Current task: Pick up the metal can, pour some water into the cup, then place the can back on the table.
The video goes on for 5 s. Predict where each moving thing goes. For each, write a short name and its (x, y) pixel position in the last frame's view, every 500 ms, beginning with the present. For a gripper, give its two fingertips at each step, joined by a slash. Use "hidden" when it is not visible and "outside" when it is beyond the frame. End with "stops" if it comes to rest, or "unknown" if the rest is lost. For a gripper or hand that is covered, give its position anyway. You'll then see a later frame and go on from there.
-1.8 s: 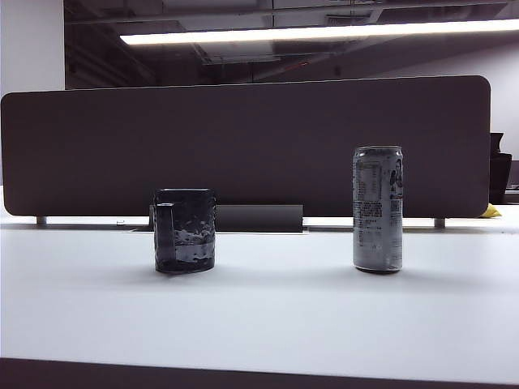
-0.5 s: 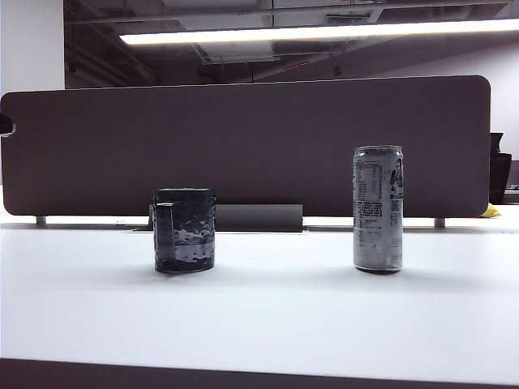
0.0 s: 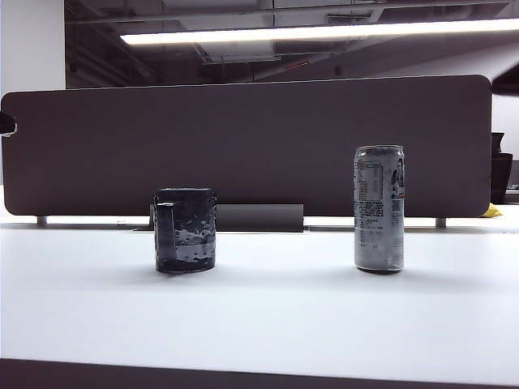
silver metal can: (378, 209) (378, 209) (378, 209) (378, 209) (378, 209) (378, 209) (378, 209) (378, 209) (378, 209) (377, 209) (363, 199)
robot's right gripper: (498, 79)/outside (463, 113)/outside (366, 160)/(425, 164) (342, 164)/(402, 168) (342, 178)/(401, 183) (336, 186)/(395, 193) (342, 184)/(387, 189) (345, 185)/(384, 189) (344, 185)/(383, 189) (347, 185)/(376, 189) (333, 179)/(361, 182)

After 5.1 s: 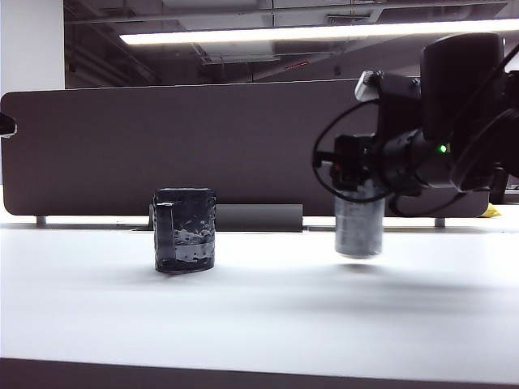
silver metal can: (359, 196) (304, 168) (261, 155) (241, 157) (238, 151) (238, 149) (236, 149) (233, 146) (231, 141) (229, 141) (228, 145)
robot's left gripper: (10, 128)/(10, 128) (10, 129)/(10, 129) (10, 128)/(10, 128) (10, 128)/(10, 128) (10, 128)/(10, 128) (10, 128)/(10, 128) outside stops
robot's right gripper: (328, 173)/(355, 177) (260, 143)/(284, 144) (216, 131)/(238, 126) (195, 157)/(216, 146) (198, 151)/(216, 136) (200, 154)/(215, 136) (198, 160)/(210, 138) (198, 160)/(208, 137) (197, 149)/(205, 125) (196, 157)/(202, 132) (195, 163)/(199, 137)

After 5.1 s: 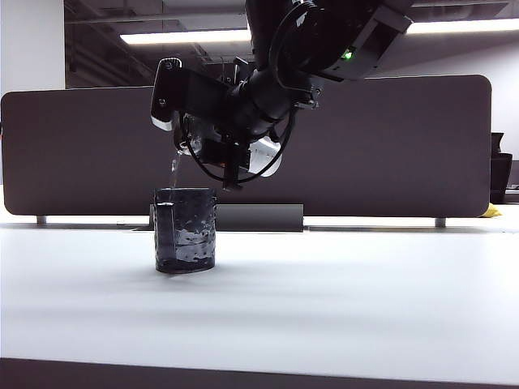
silver metal can: (228, 144) (229, 144) (230, 143) (230, 143) (230, 143) (230, 143) (231, 143) (228, 145) (240, 143) (276, 123) (328, 133)
robot's right gripper: (196, 163)/(200, 137) (198, 163)/(201, 137) (198, 163)/(201, 137) (199, 163)/(202, 137) (199, 163)/(202, 137) (199, 163)/(202, 136) (200, 163)/(203, 137) (194, 162)/(200, 136) (201, 146)/(214, 125) (235, 118)/(254, 107) (294, 122)/(317, 118)

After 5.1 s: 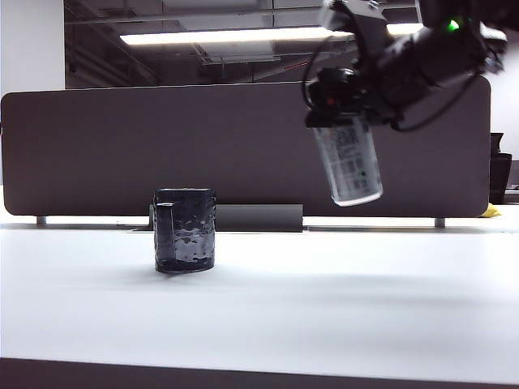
silver metal can: (345, 138) (358, 171) (355, 210) (351, 210) stops
robot's right gripper: (305, 123)/(329, 123) (325, 153)/(351, 158) (320, 185)/(345, 190) (317, 186)/(342, 190) (316, 186)/(340, 190) (311, 196)/(346, 202) (303, 154)/(351, 167) outside/(365, 14) outside outside outside

